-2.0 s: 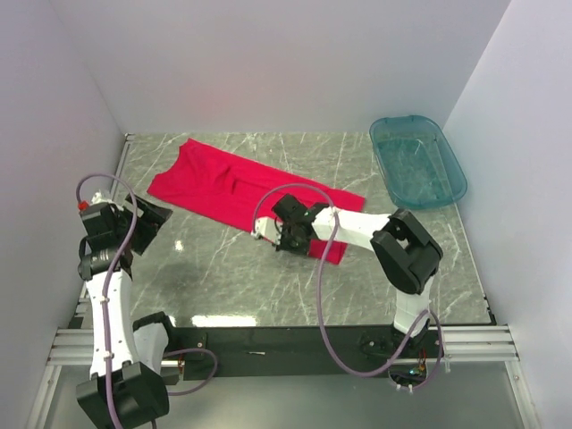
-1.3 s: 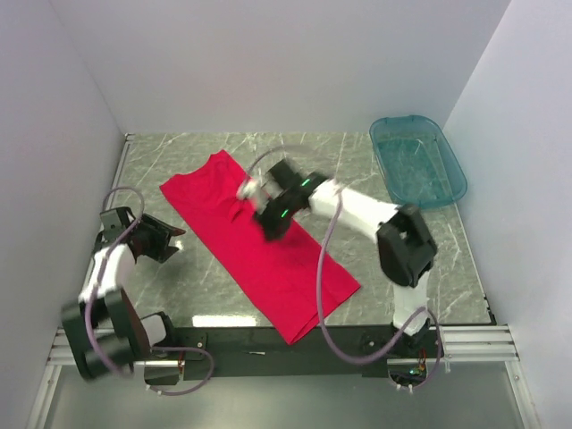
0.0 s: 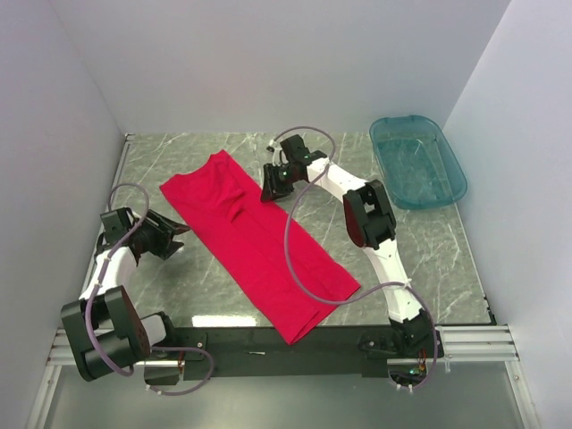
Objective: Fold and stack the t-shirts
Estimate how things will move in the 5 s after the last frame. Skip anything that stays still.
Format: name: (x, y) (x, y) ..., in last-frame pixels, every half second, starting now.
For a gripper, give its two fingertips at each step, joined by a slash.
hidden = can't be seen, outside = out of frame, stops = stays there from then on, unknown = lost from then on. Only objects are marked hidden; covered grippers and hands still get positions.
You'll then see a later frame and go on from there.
red t-shirt: (257, 244) (270, 235) (294, 226) (300, 223) (300, 223) (290, 219) (286, 218) stops
robot's left gripper: (182, 243)/(188, 228) (183, 244)/(189, 229) (209, 236)/(218, 223) (238, 199)/(245, 192) (247, 183)/(248, 181) (237, 173)/(237, 173) (213, 173)/(223, 165) (215, 172)/(242, 189) (253, 239)/(261, 256) (276, 296)/(276, 310) (278, 293)/(278, 311)
robot's right gripper: (261, 201)/(266, 201) (284, 194)/(284, 194) (323, 183)/(337, 186) (328, 205)/(343, 194) (329, 204)/(343, 193) (331, 203)/(345, 192) (327, 243)/(333, 218) (350, 306)/(338, 278) (340, 288)/(336, 277) (337, 285)/(337, 285) (335, 285)/(335, 285)

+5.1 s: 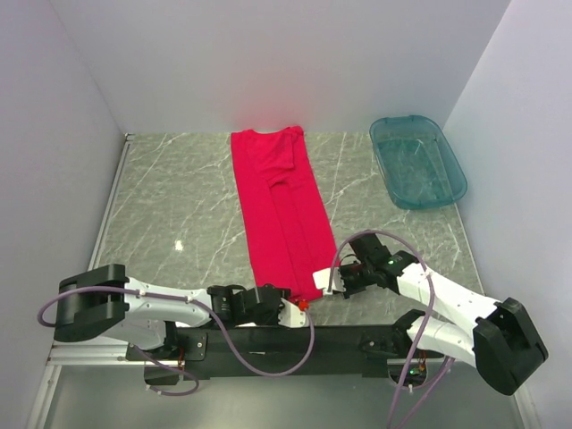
red t-shirt: (285, 217) (285, 222) (285, 228) (284, 220) (282, 211) (282, 210) (282, 210) (280, 206) (279, 205) (286, 211) (292, 228)
robot's left gripper: (279, 294)/(278, 309) (277, 306)/(277, 306) (284, 321)/(284, 321) (265, 230)/(265, 230) (257, 211)/(257, 211) (247, 189)/(260, 211) (249, 185)/(266, 215) (267, 263)/(268, 292) (262, 257)/(264, 269) (263, 267)/(263, 267) (267, 270)/(267, 270)
robot's right gripper: (335, 285)/(335, 285) (340, 289)/(340, 289) (344, 295)/(344, 295) (316, 215)/(316, 215) (309, 199)/(309, 199) (303, 198)/(314, 178) (326, 233)/(327, 206) (330, 260)/(325, 237) (327, 251)/(326, 244) (331, 255)/(331, 255) (340, 265)/(340, 265)

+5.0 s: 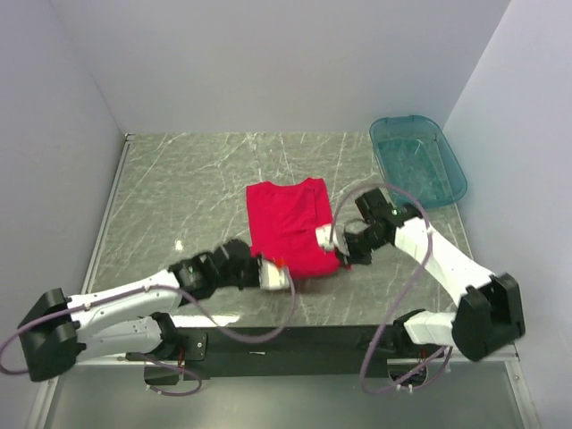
red t-shirt: (292, 228) (292, 214) (292, 209) (291, 208) (288, 207) (291, 206) (290, 206) (244, 201) (171, 187) (163, 183) (164, 183)
robot's left gripper: (267, 269)/(267, 269) (258, 192)/(258, 192) (256, 182)/(256, 182) (236, 152)/(258, 170) (231, 212)/(253, 210) (253, 231)/(269, 222) (260, 232)/(260, 232) (202, 207)/(202, 207) (129, 206)/(130, 206) (124, 189)/(142, 179) (172, 181)/(181, 176)
robot's right gripper: (340, 265)/(340, 265) (316, 179)/(316, 179) (316, 175)/(316, 175) (318, 177)/(333, 168) (322, 222)/(328, 215) (329, 222)/(334, 215) (332, 219)/(338, 213) (334, 219)/(340, 213) stops

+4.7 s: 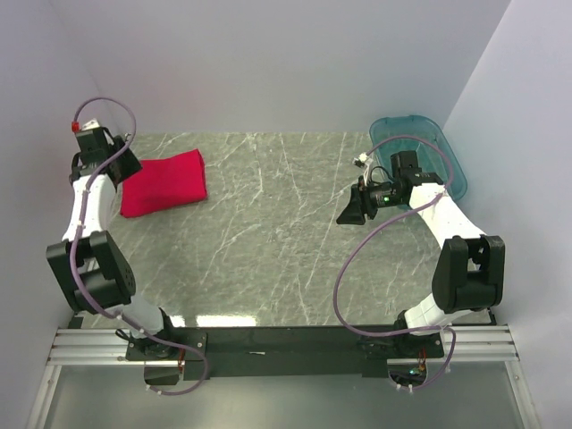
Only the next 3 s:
robot's left gripper: (120, 177)/(138, 166) (187, 188)/(192, 185) (194, 196)/(199, 193) (155, 153)/(180, 146) (149, 200)/(179, 194) (158, 206)/(187, 203) (162, 210)/(190, 207)
robot's right gripper: (337, 221)/(342, 214) (337, 221)/(341, 215) (336, 224)/(341, 219) (344, 219)/(353, 208) (400, 183)/(434, 185) (410, 196)/(443, 204) (411, 202)/(443, 210)

